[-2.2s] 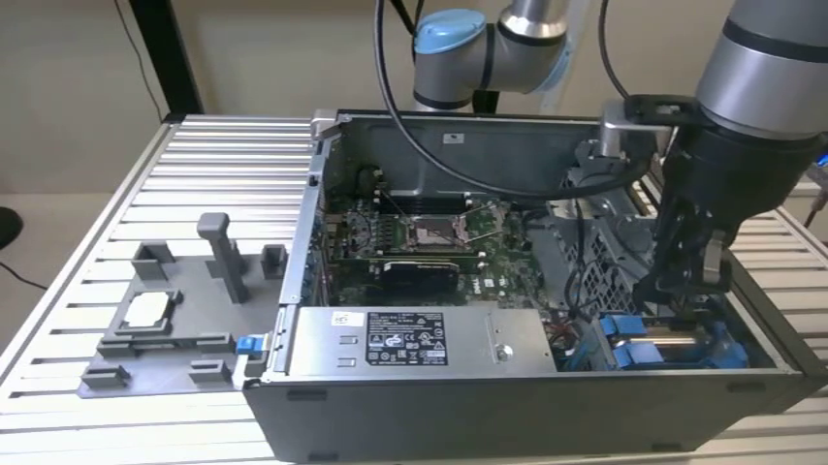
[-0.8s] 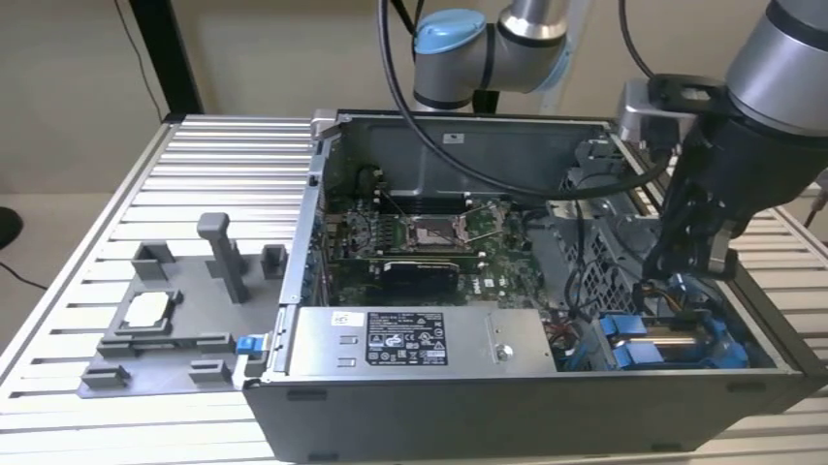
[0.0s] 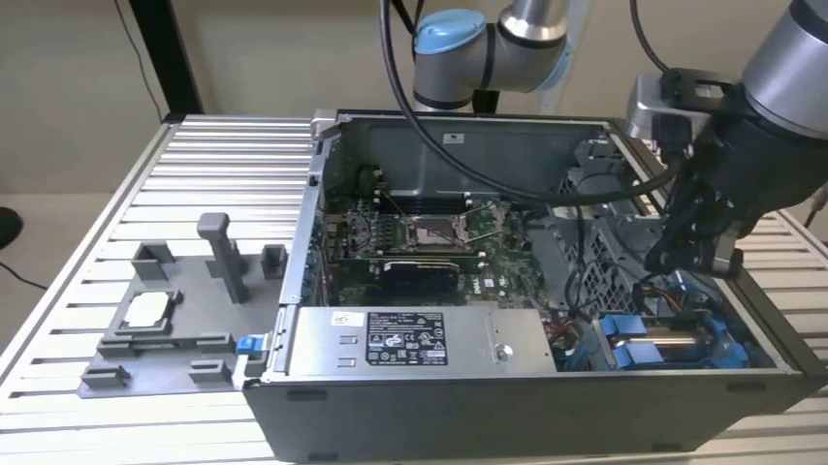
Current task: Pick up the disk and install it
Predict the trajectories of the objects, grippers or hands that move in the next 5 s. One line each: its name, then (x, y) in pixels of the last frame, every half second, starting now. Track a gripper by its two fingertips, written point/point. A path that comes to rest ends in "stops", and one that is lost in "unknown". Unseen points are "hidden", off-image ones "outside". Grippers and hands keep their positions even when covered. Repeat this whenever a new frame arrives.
gripper: (658, 264)/(658, 264) (667, 268)/(667, 268) (679, 275)/(679, 275) (690, 288)/(690, 288) (706, 254)/(714, 342) (720, 258)/(730, 349) (739, 260)/(752, 349) (744, 264)/(757, 354) (741, 269)/(753, 358) (738, 266)/(747, 355) (734, 263)/(739, 352)

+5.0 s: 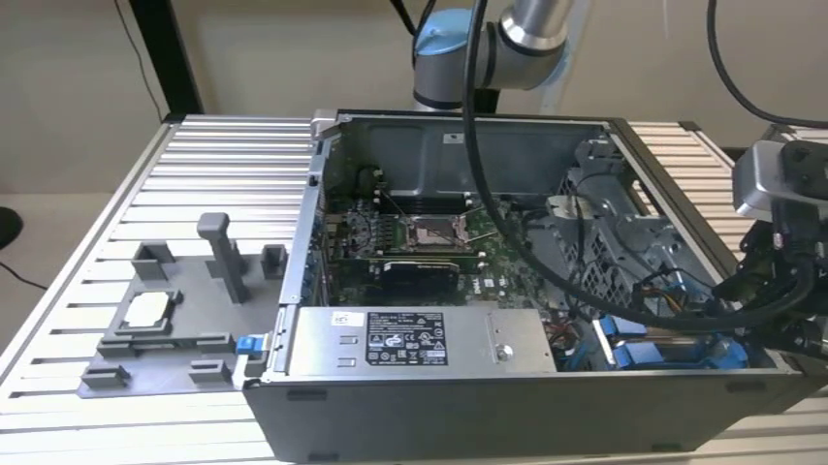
gripper: (734, 263)/(739, 352) (730, 260)/(733, 349) (718, 303)/(718, 303) (716, 299)/(716, 299) (715, 296)/(715, 296) (716, 294)/(716, 294) (709, 292)/(709, 292) (697, 293)/(697, 293) (686, 295)/(686, 295) stops

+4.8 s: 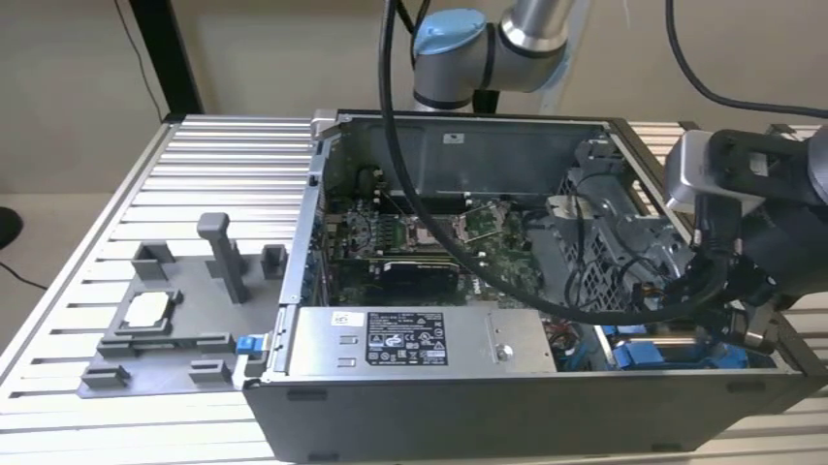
gripper: (677, 298)/(677, 298) (688, 298)/(688, 298) (695, 307)/(695, 307) (690, 319)/(690, 319) (683, 321)/(683, 321) (680, 317)/(680, 317) (679, 313)/(679, 313) (678, 312)/(678, 312) (673, 310)/(673, 310) stops

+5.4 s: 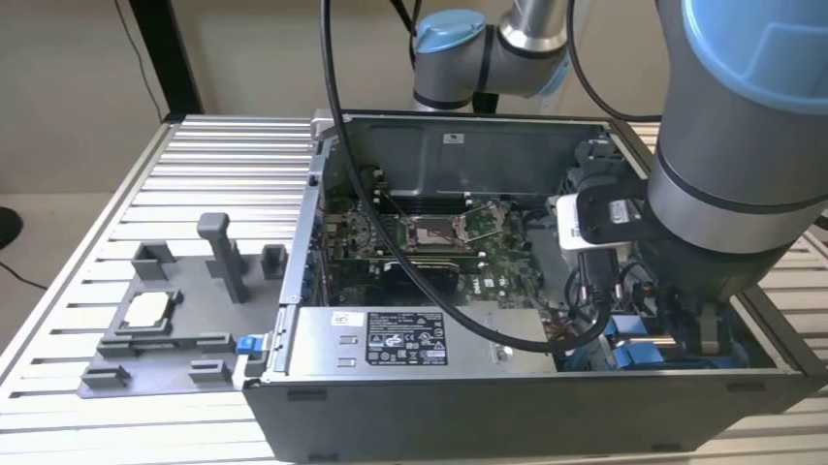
gripper: (671, 307)/(671, 307) (671, 308)/(671, 308) (672, 310)/(672, 310) (673, 312)/(673, 312) (673, 313)/(673, 313) (673, 314)/(673, 314) (673, 316)/(673, 316) (674, 320)/(674, 320) (673, 325)/(673, 325) (668, 317)/(668, 317) (665, 310)/(665, 310)

